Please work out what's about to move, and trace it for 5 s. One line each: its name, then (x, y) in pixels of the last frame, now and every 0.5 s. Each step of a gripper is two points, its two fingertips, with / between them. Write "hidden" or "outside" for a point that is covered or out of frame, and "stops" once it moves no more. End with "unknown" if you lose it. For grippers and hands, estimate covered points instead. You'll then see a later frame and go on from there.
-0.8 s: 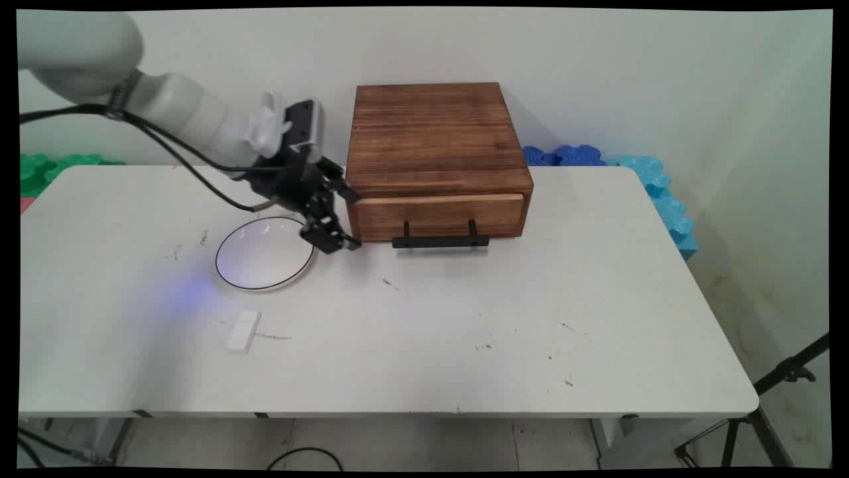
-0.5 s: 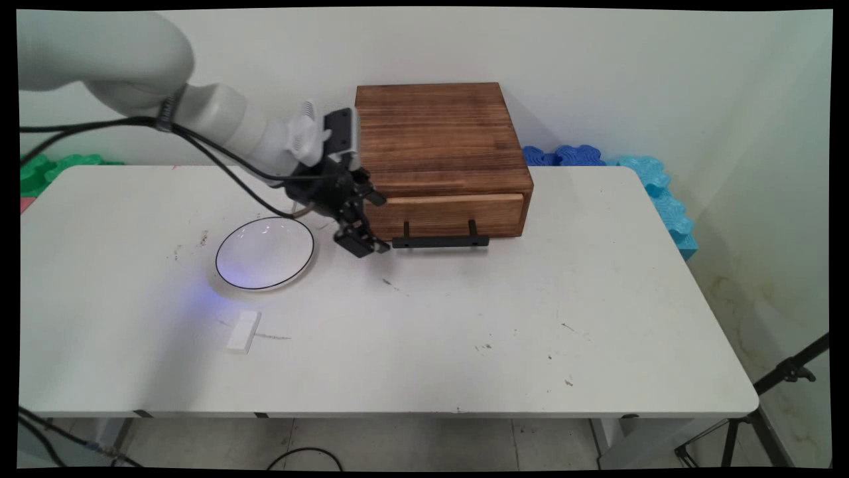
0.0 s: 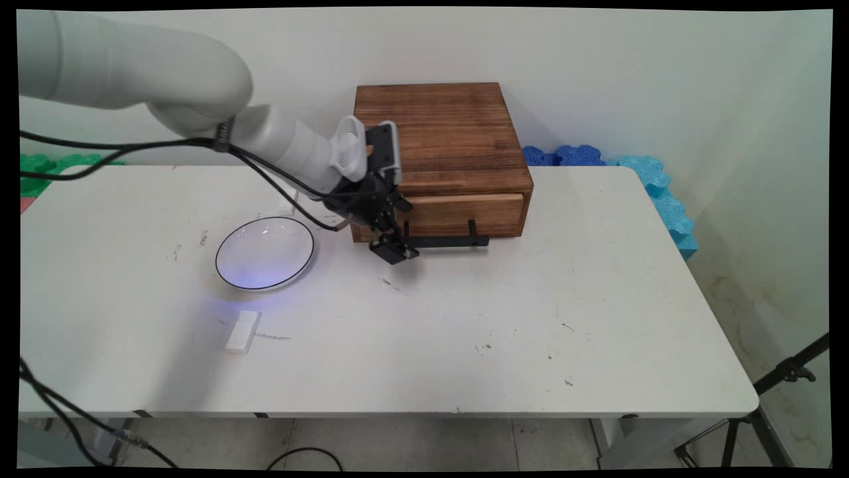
wooden drawer with black handle: (436, 167) (436, 167) (436, 167) (436, 167) (436, 167) (436, 170) (437, 177) (439, 189) (441, 202) (443, 218) (445, 234)
metal table knife: hidden hidden hidden hidden hidden hidden hidden hidden (442, 199) (443, 207) (444, 220)
metal fork: hidden hidden hidden hidden hidden hidden hidden hidden (442, 239) (443, 249) (445, 267)
black robot gripper: (410, 208)/(417, 254) (431, 215)/(438, 259) (439, 222)/(445, 265) (446, 229)/(451, 271) (446, 234)/(452, 276) (446, 240)/(452, 283) (447, 252)/(454, 297) (449, 268)/(456, 315) (450, 287)/(456, 336) (449, 308)/(456, 360) (449, 330)/(455, 386)

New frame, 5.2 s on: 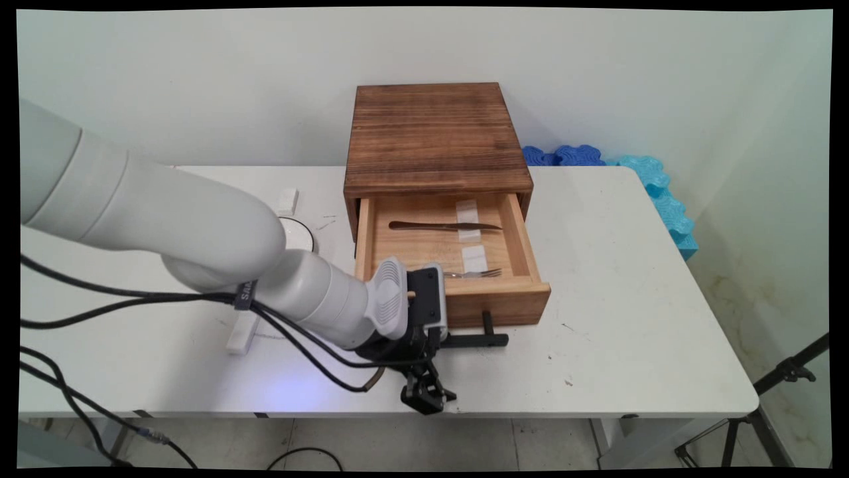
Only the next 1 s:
wooden drawer with black handle: (446, 240) (447, 253) (448, 259)
metal fork: (446, 274) (447, 287) (448, 295)
black robot gripper: (448, 339)/(455, 396) (450, 355)/(456, 416) (451, 365)/(458, 428)

